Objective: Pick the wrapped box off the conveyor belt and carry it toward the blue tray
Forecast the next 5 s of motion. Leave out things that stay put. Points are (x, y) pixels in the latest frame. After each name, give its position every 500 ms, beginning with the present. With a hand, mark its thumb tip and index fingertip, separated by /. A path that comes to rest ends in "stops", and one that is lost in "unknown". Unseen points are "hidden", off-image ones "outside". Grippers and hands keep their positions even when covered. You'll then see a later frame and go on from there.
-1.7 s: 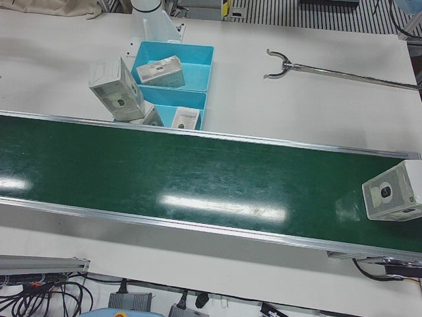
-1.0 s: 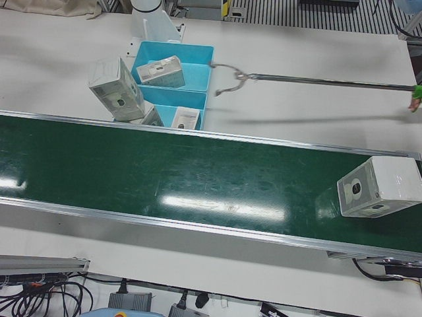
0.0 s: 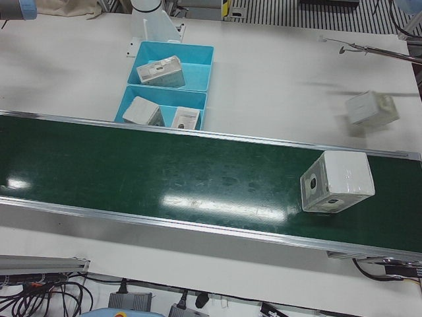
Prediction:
white wrapped box: (336, 182) (315, 179) (293, 176) (272, 174) (250, 171) (228, 169) (206, 166) (183, 164) (163, 162) (143, 159) (124, 157)
white wrapped box: (372, 110) (394, 124) (415, 138) hidden hidden hidden hidden (417, 146) stops
white wrapped box: (144, 114) (143, 115) (142, 114) (151, 99) (161, 83) (353, 123) (394, 125) (409, 121) (415, 122) stops
metal reacher with green handle: (386, 54) (376, 82) (365, 110) (325, 97) (286, 85) (372, 43) (372, 50) (357, 65) (353, 69) stops
human hand: outside outside outside outside (386, 90)/(376, 116) outside outside (414, 101)/(396, 108) outside outside outside

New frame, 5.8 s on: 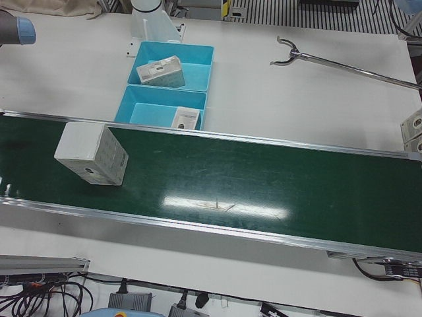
white wrapped box: (92, 153) (73, 151) (55, 149) (38, 147) (22, 145) (16, 137) (11, 128) (7, 120) (32, 95) (60, 68) (84, 66)
white robot hand: (4, 112)/(0, 168) (8, 113)/(0, 168) (12, 113)/(0, 168) (15, 113)/(0, 167) (17, 114)/(0, 165) (13, 110)/(0, 156) (8, 105)/(0, 146) (4, 101)/(0, 136) (32, 80)/(29, 113) (64, 58)/(62, 88) (87, 55)/(86, 84)

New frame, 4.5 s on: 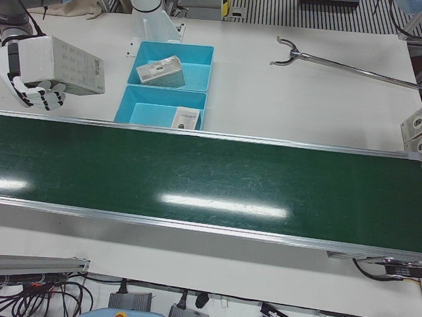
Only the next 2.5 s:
white wrapped box: (62, 66) (86, 65) (107, 77) (138, 104) (150, 114) (150, 114)
white robot hand: (66, 56)/(64, 86) (88, 54)/(88, 84) (99, 55)/(107, 90) (106, 52)/(98, 97) (91, 55)/(66, 98) outside

